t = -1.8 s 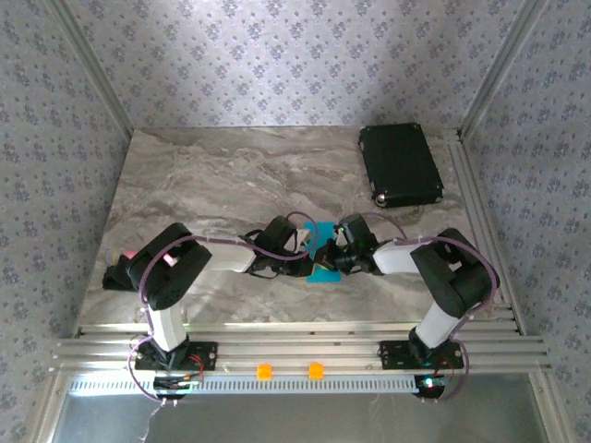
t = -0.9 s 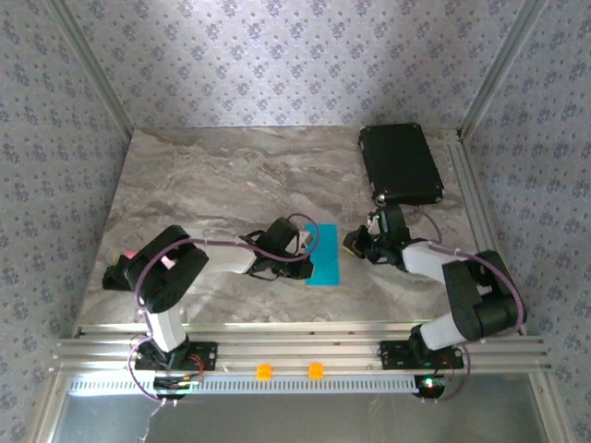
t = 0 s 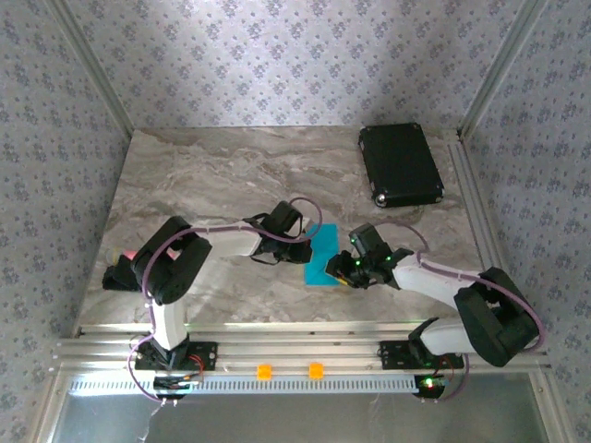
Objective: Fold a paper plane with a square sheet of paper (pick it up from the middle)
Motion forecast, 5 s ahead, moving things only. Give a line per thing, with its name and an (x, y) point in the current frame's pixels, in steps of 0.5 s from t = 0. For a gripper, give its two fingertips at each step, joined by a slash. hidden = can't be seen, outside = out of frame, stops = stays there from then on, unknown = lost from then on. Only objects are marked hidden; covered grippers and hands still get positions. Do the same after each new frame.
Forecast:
blue folded paper: (321, 254) (321, 253) (320, 252) (320, 252) (320, 253) (319, 254) (327, 249) (339, 244) (350, 240) (358, 236) (350, 240)
robot's left gripper: (309, 258)/(309, 258) (309, 260)/(309, 260) (310, 259)/(310, 259) (310, 259)/(310, 259) (309, 260)/(310, 260) (304, 254)/(312, 254) (285, 236)/(293, 235) (261, 241)/(270, 238) (250, 242)/(261, 238) (247, 243)/(258, 237) (236, 243)/(247, 236)
robot's right gripper: (328, 271)/(337, 277) (323, 270)/(334, 276) (325, 252)/(335, 259) (328, 248)/(333, 253) (329, 251)/(331, 252) (328, 251)/(329, 251) (334, 245)/(335, 245) (342, 240)/(343, 240) (352, 236)/(353, 236) (360, 234)/(360, 234) (350, 238)/(350, 238)

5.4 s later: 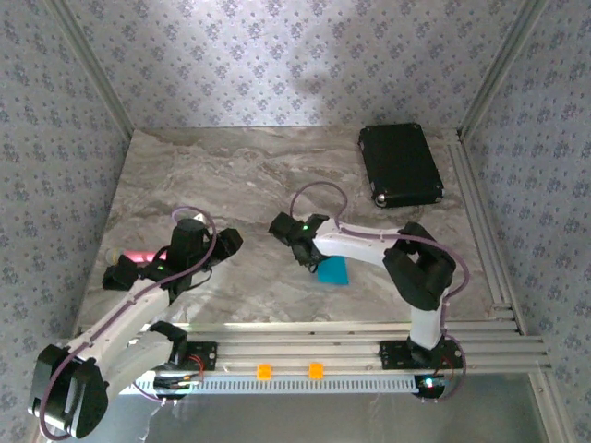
robot's left gripper: (225, 244)/(238, 236) (244, 250)/(256, 243) (268, 250)/(281, 245) (275, 251)/(287, 245) (279, 253)/(291, 247) (288, 249)/(299, 244) (298, 253)/(309, 249) (304, 256)/(314, 252) stops
robot's right gripper: (315, 253)/(323, 250) (340, 247)/(346, 250) (337, 247)/(339, 249) (336, 252)/(337, 253) stops

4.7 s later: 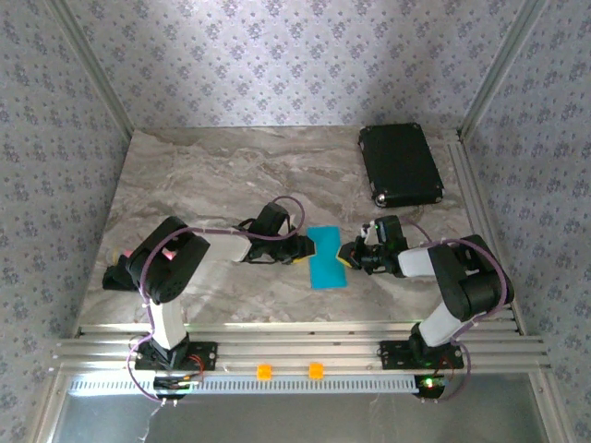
blue folded paper: (326, 257) (326, 257) (326, 257) (321, 255) (308, 249) stops
robot's left gripper: (307, 256)/(315, 252) (309, 256)/(316, 253) (311, 257)/(317, 254) (311, 254)/(311, 254) (296, 246)/(296, 246) (295, 249)/(295, 249) (295, 250)/(295, 250) (296, 250)/(296, 250) (296, 250)/(296, 250) (290, 253)/(296, 249) (281, 249)/(289, 245)
robot's right gripper: (338, 256)/(338, 256) (338, 256)/(338, 256) (337, 256)/(338, 257) (335, 251)/(339, 256) (308, 266)/(319, 261) (302, 286)/(312, 271) (303, 279)/(310, 269) (304, 274)/(308, 269) (306, 272)/(306, 271) stops

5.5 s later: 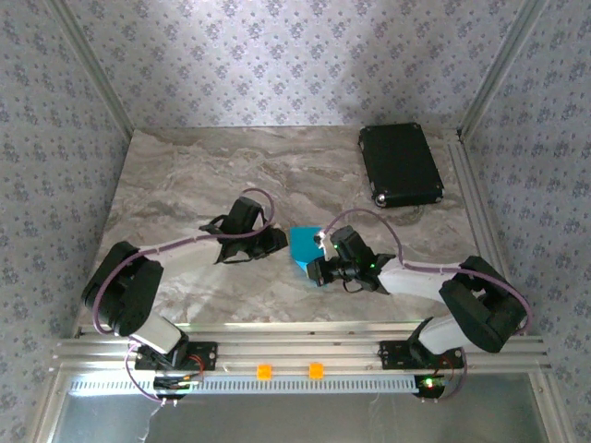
robot's left gripper: (280, 246)/(286, 243) (278, 245)/(283, 242) (282, 236)/(284, 235) (299, 234)/(299, 234) (303, 245)/(304, 245) stops

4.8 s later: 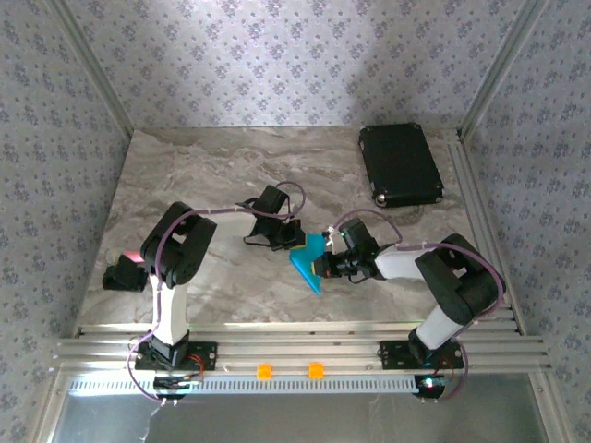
robot's left gripper: (304, 245)/(304, 245) (303, 243)/(304, 243) (295, 232)/(296, 232) (301, 257)/(301, 257) (299, 263)/(299, 263) (295, 262)/(295, 262) (300, 268)/(300, 268) stops
robot's right gripper: (314, 269)/(314, 269) (313, 269)/(313, 269) (311, 268)/(311, 268) (311, 268)/(311, 268) (311, 268)/(311, 268) (311, 268)/(311, 268) (310, 268)/(311, 268) (313, 259)/(320, 260) (302, 279)/(304, 279) (307, 290)/(309, 290) (304, 283)/(305, 283)

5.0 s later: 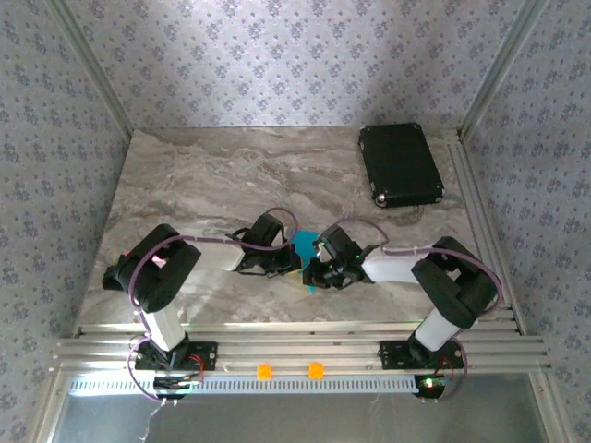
robot's left gripper: (300, 268)/(300, 268) (300, 268)/(301, 268) (299, 266)/(299, 266) (302, 264)/(302, 264) (296, 262)/(296, 262) (284, 249)/(284, 249) (294, 261)/(294, 261) (293, 262)/(293, 262) (293, 262)/(293, 262) (293, 261)/(293, 261) (281, 252)/(290, 248)
robot's right gripper: (304, 282)/(305, 283) (312, 293)/(313, 293) (308, 281)/(308, 282) (311, 282)/(311, 282) (311, 282)/(311, 282) (311, 281)/(312, 281) (312, 281)/(312, 281) (298, 270)/(298, 270) (309, 279)/(310, 279) (319, 279)/(322, 279) (320, 260)/(329, 263)

